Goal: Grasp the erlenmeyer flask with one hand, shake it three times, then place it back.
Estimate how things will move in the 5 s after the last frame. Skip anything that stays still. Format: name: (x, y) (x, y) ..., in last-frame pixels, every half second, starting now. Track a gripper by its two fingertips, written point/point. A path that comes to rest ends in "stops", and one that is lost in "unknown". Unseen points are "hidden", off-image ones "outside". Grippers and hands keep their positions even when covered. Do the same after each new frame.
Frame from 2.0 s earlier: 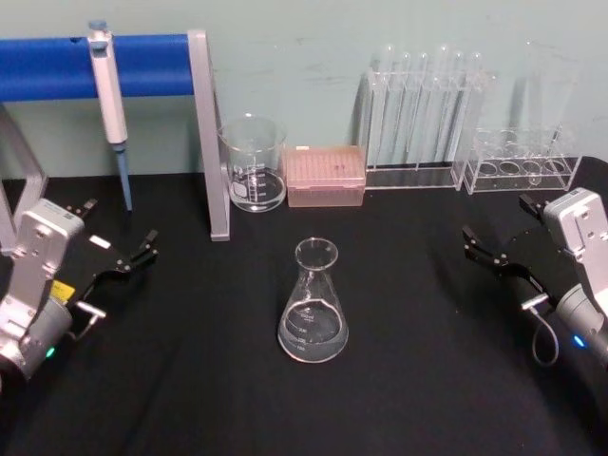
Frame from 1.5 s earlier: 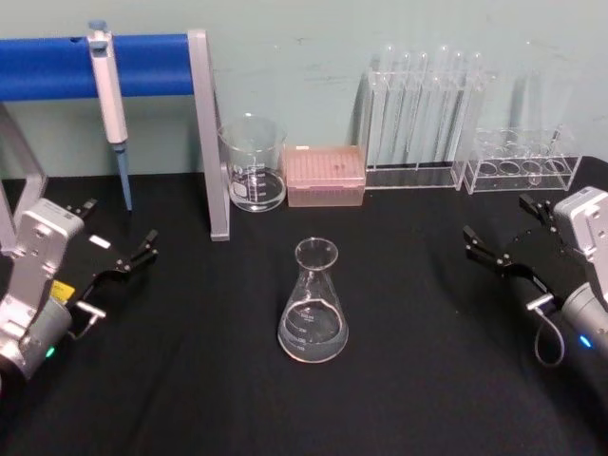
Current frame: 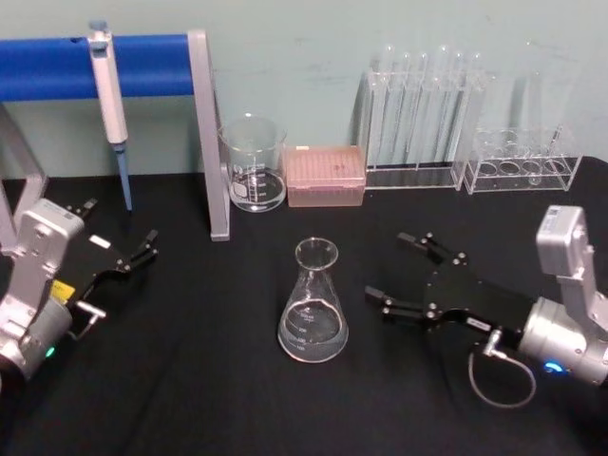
glass erlenmeyer flask: (313, 307) (313, 307) (313, 307) (313, 307) (313, 307) (313, 307) (313, 307) (314, 306) (315, 304) (317, 301) (320, 281)
robot's right gripper: (373, 291)/(405, 241) (336, 296)/(363, 244) (312, 295)/(336, 243) (298, 289)/(321, 238) (294, 285)/(318, 235) (295, 284)/(318, 235) (294, 285)/(318, 235) (295, 281)/(316, 237) (300, 270)/(311, 247) (300, 270)/(311, 247) (305, 249)/(317, 227)

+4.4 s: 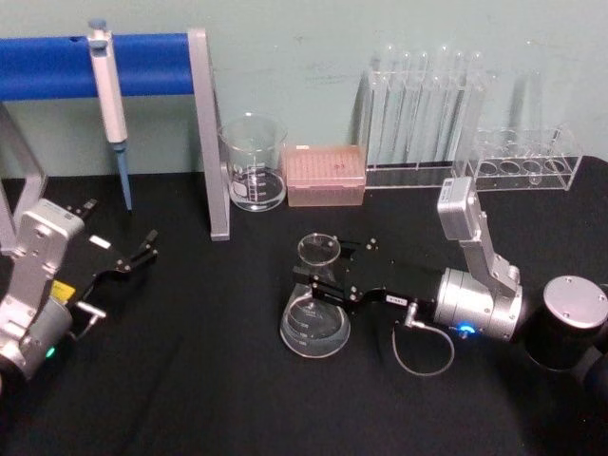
glass erlenmeyer flask: (316, 302) (318, 289) (324, 247) (328, 234) (313, 251) (282, 284) (298, 272) (372, 218) (423, 204) (350, 240) (276, 276)
robot's right gripper: (300, 270)/(311, 247) (303, 259)/(314, 237) (311, 211)/(325, 188) (315, 198)/(330, 175) (297, 219)/(309, 195) (247, 279)/(255, 249) (280, 230)/(292, 204) (401, 162)/(422, 146) (415, 161)/(437, 146) (307, 205)/(323, 183) (262, 236)/(276, 209)

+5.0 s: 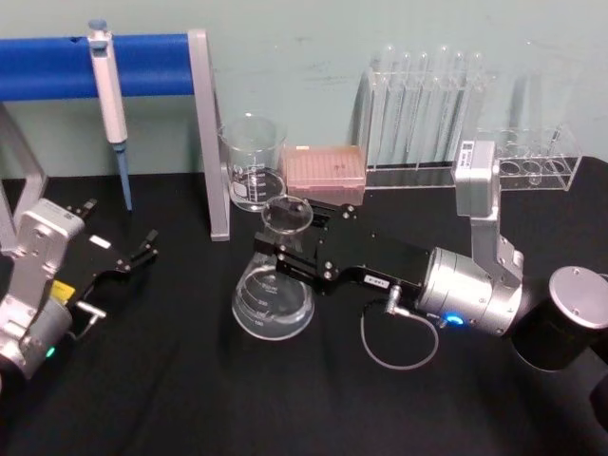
glass erlenmeyer flask: (276, 276) (357, 232) (404, 207) (401, 212) (294, 268) (286, 274) (289, 271) (297, 270) (306, 270) (310, 284) (311, 298)
robot's right gripper: (262, 236)/(276, 209) (329, 187)/(348, 166) (437, 157)/(461, 143) (391, 171)/(413, 154) (276, 231)/(292, 206) (270, 236)/(285, 210) (273, 233)/(288, 207) (282, 232)/(297, 208) (291, 232)/(306, 208) (294, 247)/(308, 223) (294, 264)/(307, 241)

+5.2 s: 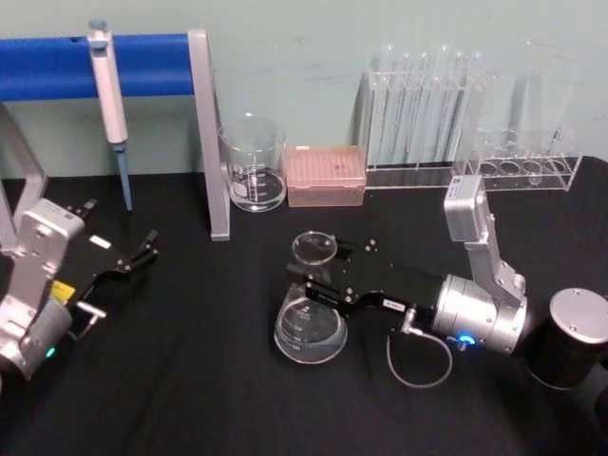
glass erlenmeyer flask: (312, 304) (312, 310) (312, 317) (313, 319) stops
robot's right gripper: (294, 269)/(307, 246) (294, 275)/(306, 253) (294, 282)/(306, 260) (294, 284)/(307, 262) (294, 283)/(306, 262) (294, 284)/(306, 262) (289, 293)/(310, 257) (287, 298)/(314, 251) (287, 298)/(314, 251) (291, 300)/(317, 252) (313, 306)/(339, 258)

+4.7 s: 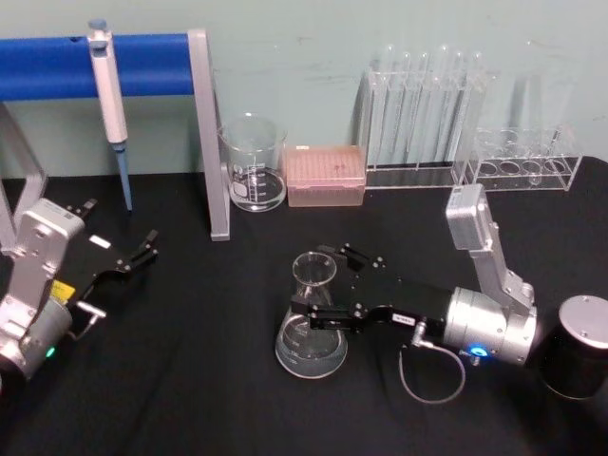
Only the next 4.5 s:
robot's right gripper: (297, 301)/(323, 254) (327, 306)/(354, 259) (372, 279)/(405, 240) (382, 243)/(424, 209) (390, 229)/(436, 205) (397, 235)/(444, 214) stops

